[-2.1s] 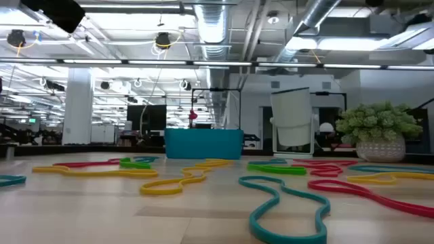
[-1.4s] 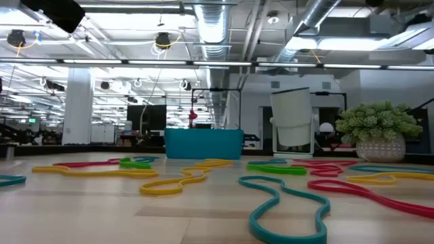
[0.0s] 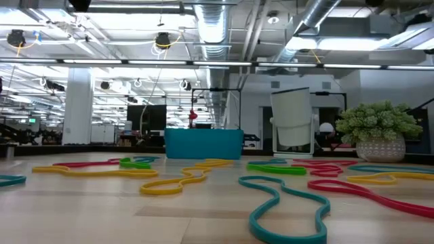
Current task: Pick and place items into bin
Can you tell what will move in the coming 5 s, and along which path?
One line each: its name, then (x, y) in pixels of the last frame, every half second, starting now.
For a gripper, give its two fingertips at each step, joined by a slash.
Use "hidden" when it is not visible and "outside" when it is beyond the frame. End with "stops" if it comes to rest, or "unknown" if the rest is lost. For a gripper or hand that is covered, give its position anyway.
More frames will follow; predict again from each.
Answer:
robot's left gripper: outside outside outside outside outside outside outside (151, 28)/(150, 27) (158, 49)/(158, 48) (158, 50)/(158, 47) (156, 52)/(157, 49)
robot's right gripper: outside outside outside outside outside outside outside outside outside outside (313, 52)/(311, 56)

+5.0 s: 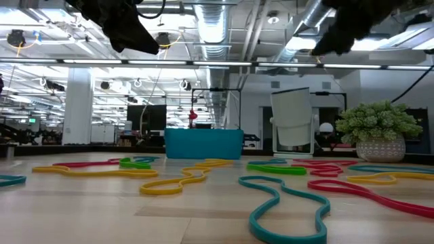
red rubber band: (325, 163) (325, 163) (325, 163) (325, 163) (325, 163) (318, 160) (301, 155) (283, 150) (260, 121) (238, 98) (225, 118)
robot's right gripper: (313, 52)/(311, 56) (324, 127)/(321, 127) (330, 165)/(327, 164) (322, 165)/(320, 164) (324, 165)/(322, 164) (321, 165)/(321, 165) (304, 159)/(304, 159) (262, 136)/(262, 136) (224, 33)/(224, 33) (223, 50)/(223, 50) (212, 88)/(212, 88)

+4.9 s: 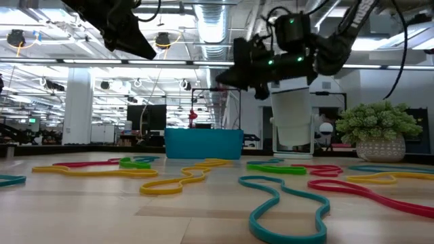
red rubber band: (229, 115) (206, 127) hidden hidden hidden hidden hidden hidden hidden hidden hidden
red rubber band: (89, 163) (89, 163) (89, 163) (89, 163) (89, 163) (89, 163) (89, 163) (89, 163) (95, 156) (127, 120) (158, 84)
robot's left gripper: (152, 57)/(154, 56) (152, 58)/(154, 56) (152, 58)/(154, 56) (152, 58)/(153, 57) (132, 77)/(133, 75) (120, 97)/(121, 96) (114, 144)/(116, 145) (116, 161)/(118, 162) (116, 161)/(116, 161) (148, 101)/(148, 101) (179, 44)/(179, 44)
robot's right gripper: (215, 80)/(215, 80) (199, 107)/(199, 107) (196, 122)/(198, 123) (194, 117)/(198, 119) (208, 77)/(210, 81) (214, 71)/(216, 76) (215, 71)/(215, 77) (215, 72)/(215, 77) (215, 71)/(215, 77) (215, 72)/(216, 77) (214, 98)/(215, 103)

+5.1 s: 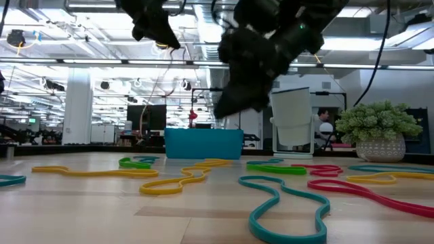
red rubber band: (165, 77) (175, 107) (178, 127) hidden hidden hidden hidden hidden hidden hidden hidden
red rubber band: (321, 169) (321, 169) (321, 169) (321, 169) (321, 169) (321, 169) (321, 169) (321, 169) (321, 169) (321, 169) (292, 132)
robot's left gripper: (177, 49)/(177, 49) (180, 84)/(180, 84) (179, 120)/(179, 120) (175, 122)/(177, 124) (172, 85)/(175, 86) (156, 45)/(159, 44) (134, 46)/(137, 45) (137, 68)/(140, 67) (141, 60)/(144, 59) stops
robot's right gripper: (214, 114)/(216, 118) (217, 157)/(220, 160) (213, 146)/(215, 150) (213, 146)/(215, 150) (233, 138)/(234, 144) (286, 112)/(285, 116) (308, 100)/(309, 101) (322, 145)/(323, 148) (324, 169)/(325, 171) (322, 173)/(323, 174) (283, 126)/(283, 126)

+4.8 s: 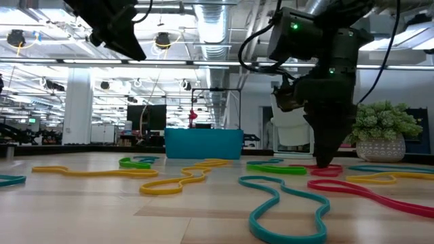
red rubber band: (321, 169) (248, 76) (199, 104) (193, 129) hidden hidden hidden hidden hidden hidden hidden
robot's left gripper: (140, 59)/(144, 59) (139, 59)/(143, 59) (137, 57)/(141, 58) (131, 44)/(134, 44) (112, 45)/(115, 43) (110, 62)/(113, 61) stops
robot's right gripper: (318, 168)/(318, 168) (224, 53)/(224, 53) (193, 80)/(193, 80) (188, 113)/(188, 113) (181, 104)/(186, 105) (208, 38)/(209, 43) (290, 52)/(287, 59) (333, 142)/(329, 143) (336, 153)/(332, 154) (327, 166)/(323, 167) (341, 197)/(338, 196)

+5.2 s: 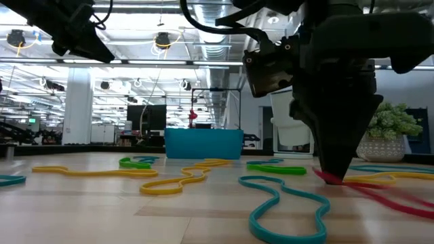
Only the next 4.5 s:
red rubber band: (375, 193) (262, 85) (202, 60) (194, 112) (187, 129) hidden hidden hidden hidden hidden
robot's left gripper: (111, 61)/(113, 59) (111, 61)/(113, 60) (110, 61)/(113, 59) (110, 61)/(113, 60) (109, 62)/(112, 62) (109, 62)/(112, 62) (110, 63)/(112, 62) (124, 56)/(126, 53) (140, 72)/(142, 69) (150, 73)/(152, 71)
robot's right gripper: (329, 188)/(328, 188) (241, 45)/(241, 45) (199, 21)/(199, 21) (186, 94)/(186, 94) (188, 104)/(189, 104) (185, 105)/(189, 106) (203, 68)/(205, 70) (256, 38)/(257, 43) (338, 80)/(335, 84) (402, 148)/(392, 147)

